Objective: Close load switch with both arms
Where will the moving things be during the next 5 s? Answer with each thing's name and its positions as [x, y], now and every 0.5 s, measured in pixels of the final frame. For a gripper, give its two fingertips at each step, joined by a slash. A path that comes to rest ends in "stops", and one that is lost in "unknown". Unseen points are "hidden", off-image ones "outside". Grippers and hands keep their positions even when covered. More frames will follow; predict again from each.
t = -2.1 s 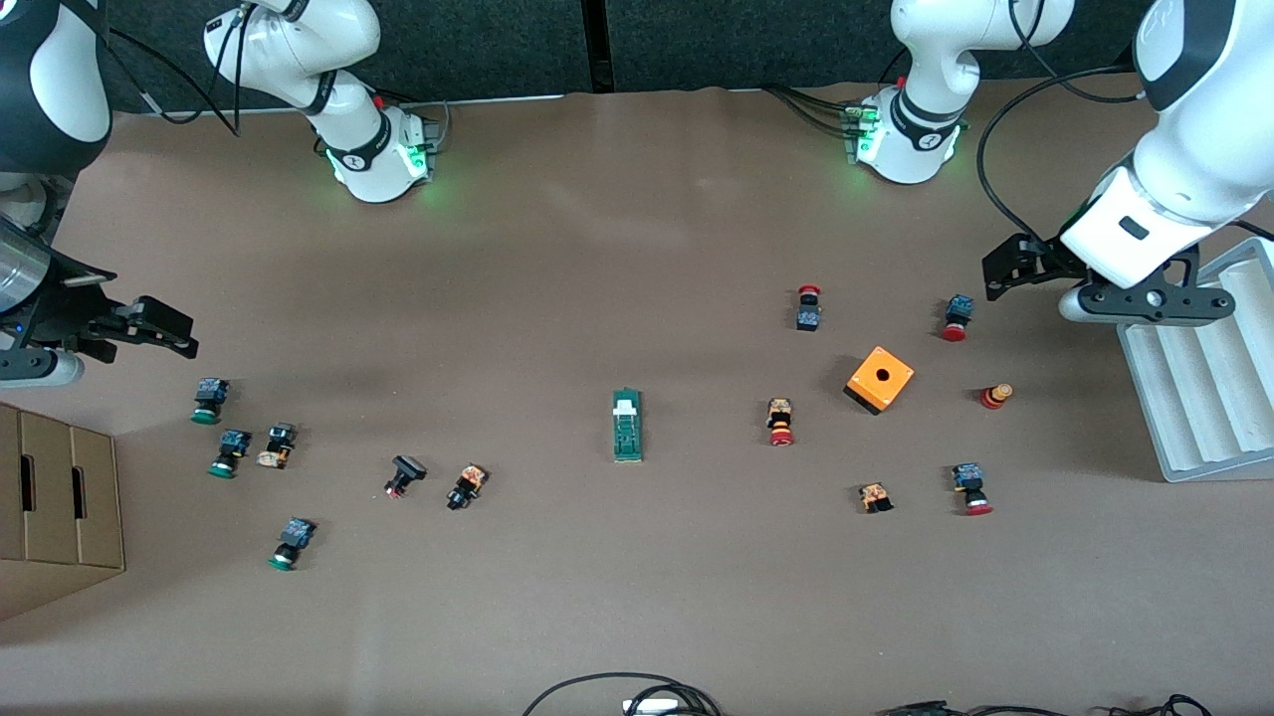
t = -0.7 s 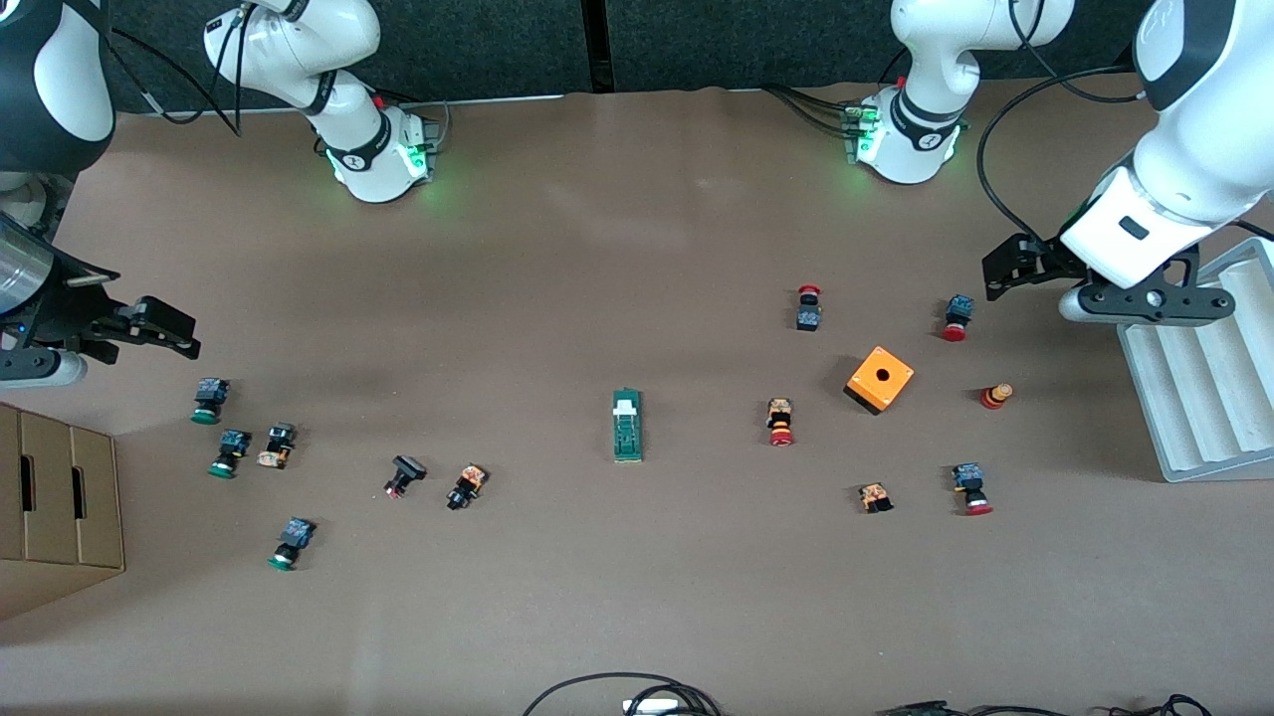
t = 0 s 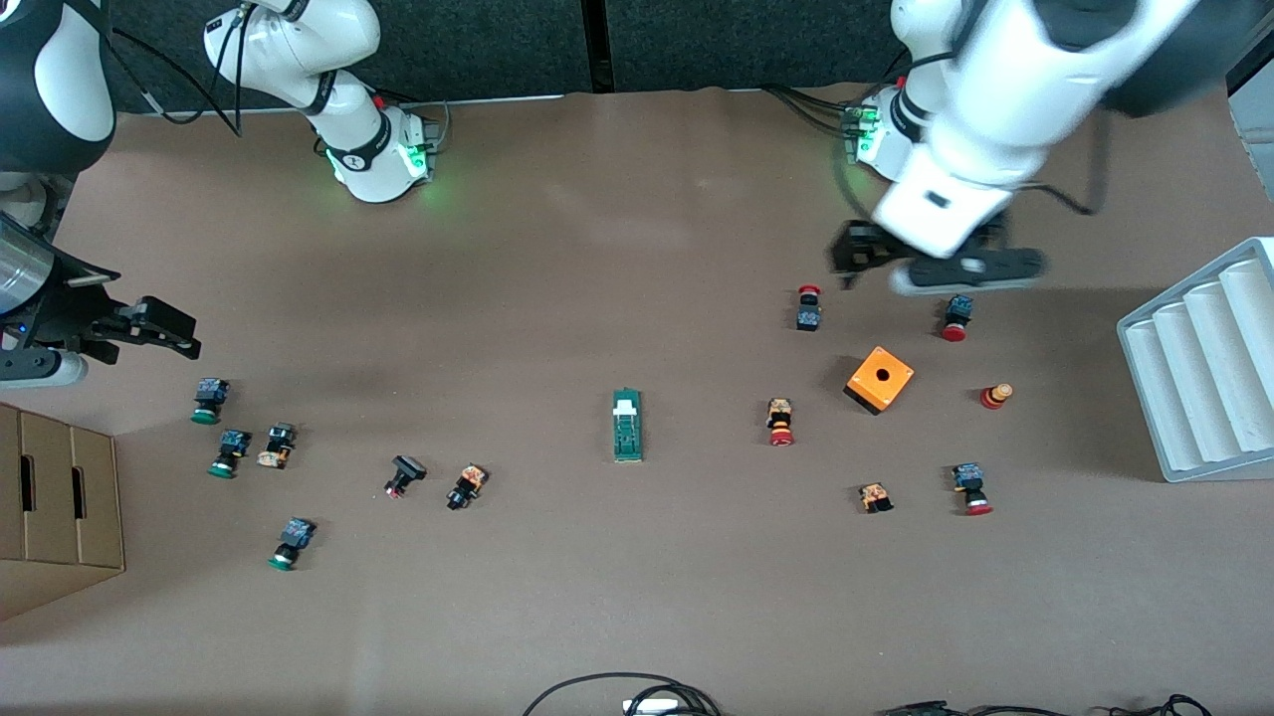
robot's left gripper: [851, 284]/[926, 278] [706, 321]/[775, 312] [627, 332]/[689, 319] [596, 340]/[653, 328] [586, 359]/[638, 353] [597, 376]/[647, 372] [604, 388]/[652, 386] [602, 395]/[647, 393] [606, 401]/[643, 400] stops
robot's right gripper: [120, 358]/[195, 354] [120, 359]/[195, 354] [124, 361]/[199, 356] [153, 372]/[226, 362] [231, 397]/[296, 394] [344, 406]/[403, 423] [456, 417]/[502, 451] [536, 423]/[568, 466] [595, 409]/[615, 456] [610, 397]/[627, 441] [617, 390]/[631, 429]

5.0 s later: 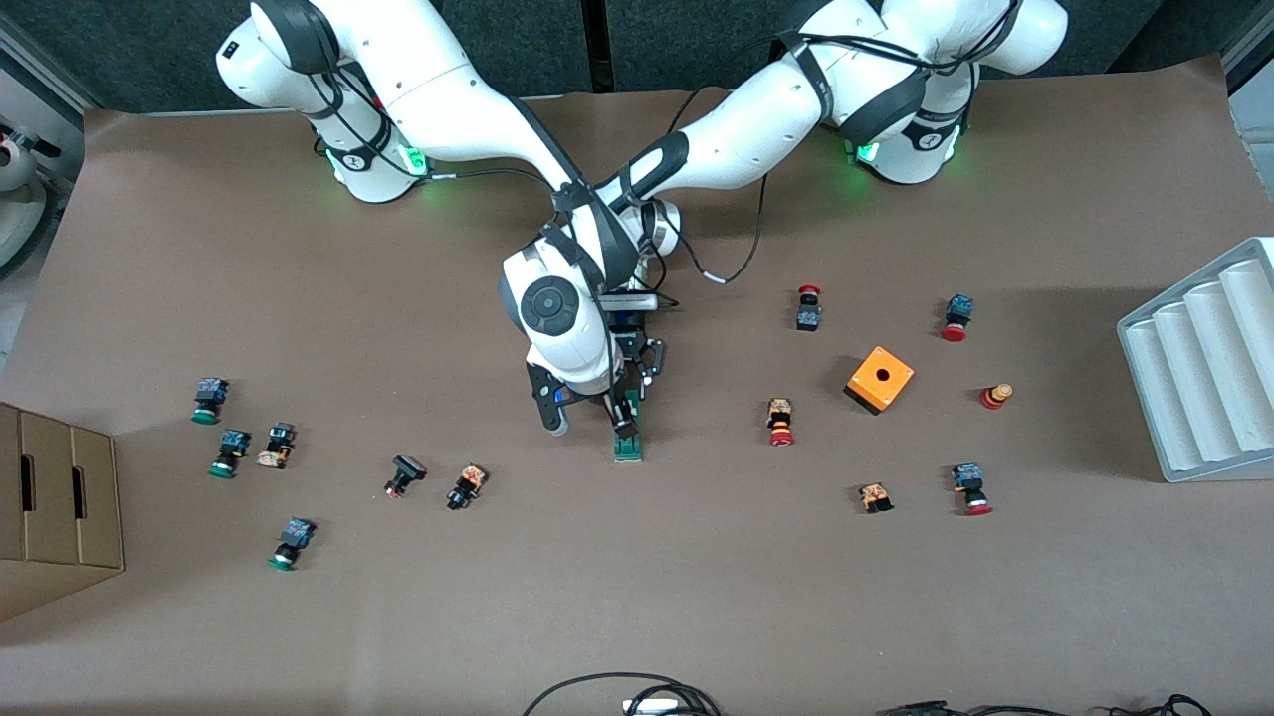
robot's right gripper: [617, 390]/[631, 429] [624, 389]/[636, 423] [626, 395]/[636, 423] [627, 403]/[634, 422] [628, 404]/[633, 419] [627, 406]/[631, 421] [617, 422]/[620, 436] [619, 421]/[623, 435] stops

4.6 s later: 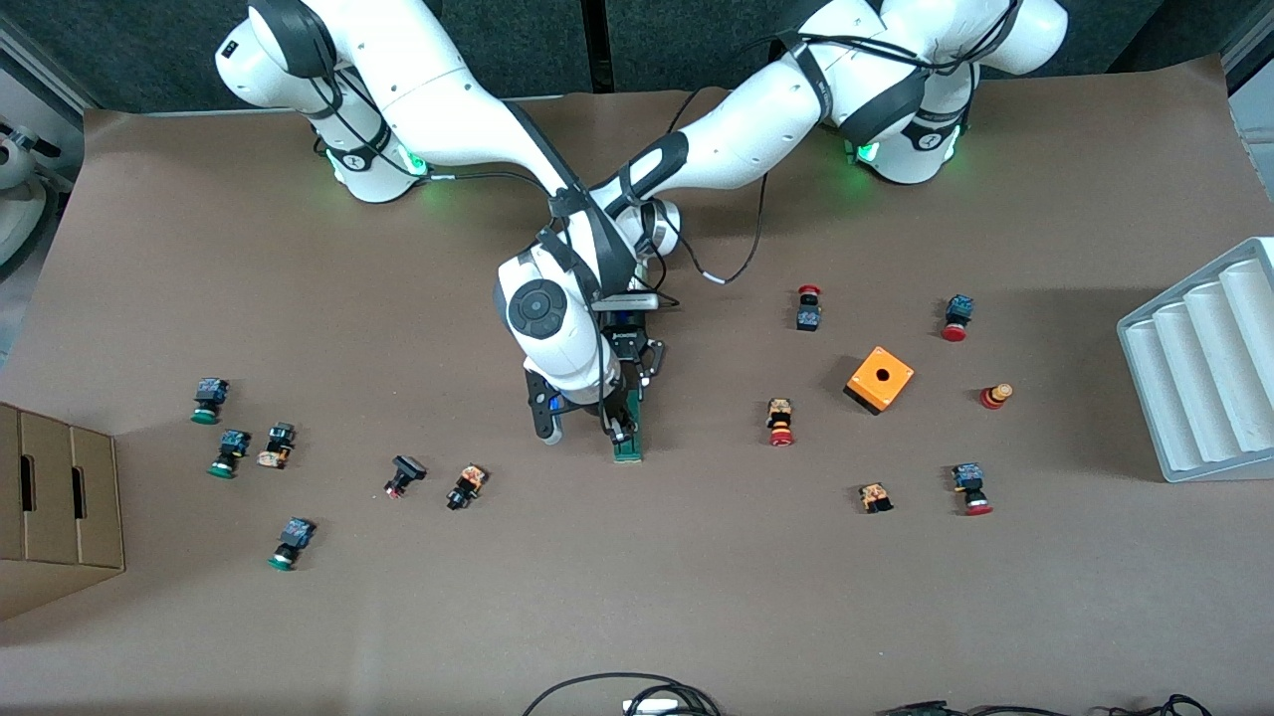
robot's left gripper: [613, 405]/[639, 404] [613, 405]/[639, 404] [613, 405]/[639, 404] [613, 405]/[639, 404] [612, 405]/[640, 404] [612, 405]/[640, 404] [608, 404]/[642, 403] [600, 400]/[649, 398] [592, 391]/[641, 385] [592, 376]/[642, 370] [589, 343]/[638, 342]
robot's right gripper: [628, 422]/[630, 430] [627, 423]/[629, 429] [629, 426]/[630, 431] [629, 433]/[630, 439] [629, 442]/[631, 449] [626, 466]/[627, 474] [607, 473]/[611, 500] [507, 434]/[540, 479] [349, 382]/[407, 399] [199, 339]/[266, 336] [181, 342]/[251, 335]

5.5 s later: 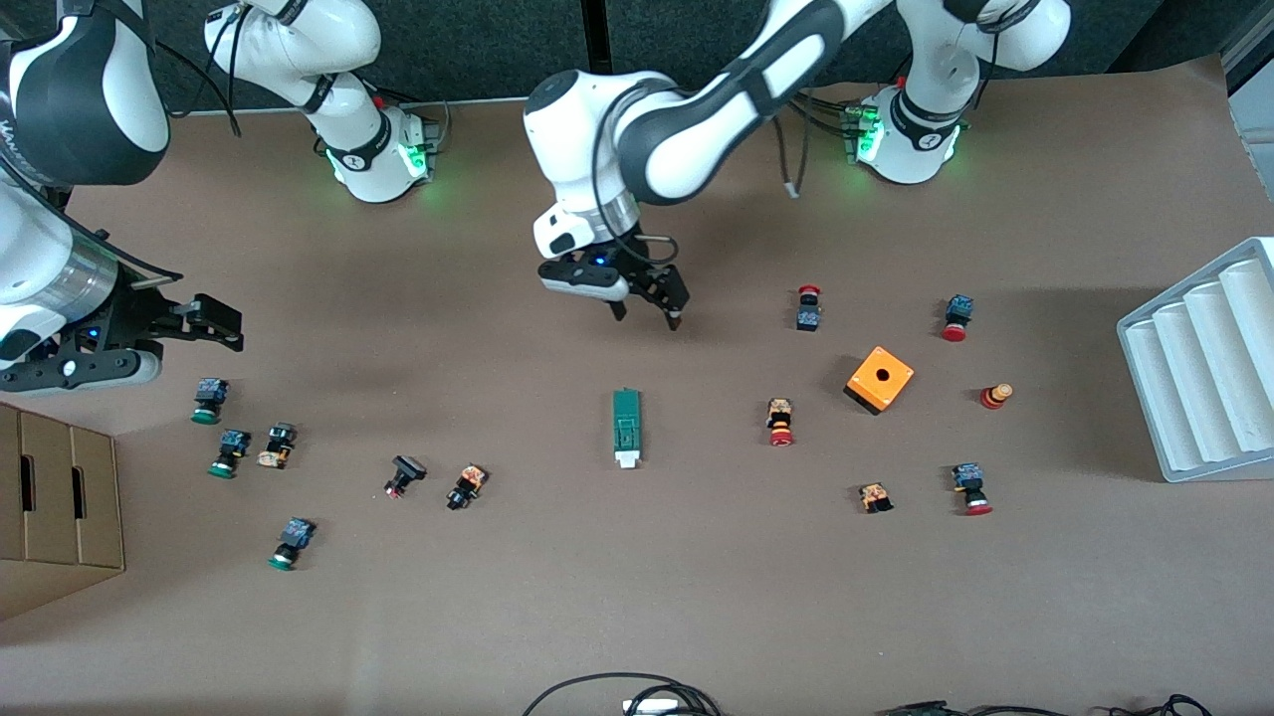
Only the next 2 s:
robot's left gripper: [626, 319]/[677, 328] [692, 307]/[756, 323] [819, 326]/[898, 346] [988, 320]/[1072, 331] [1039, 301]/[1121, 303]

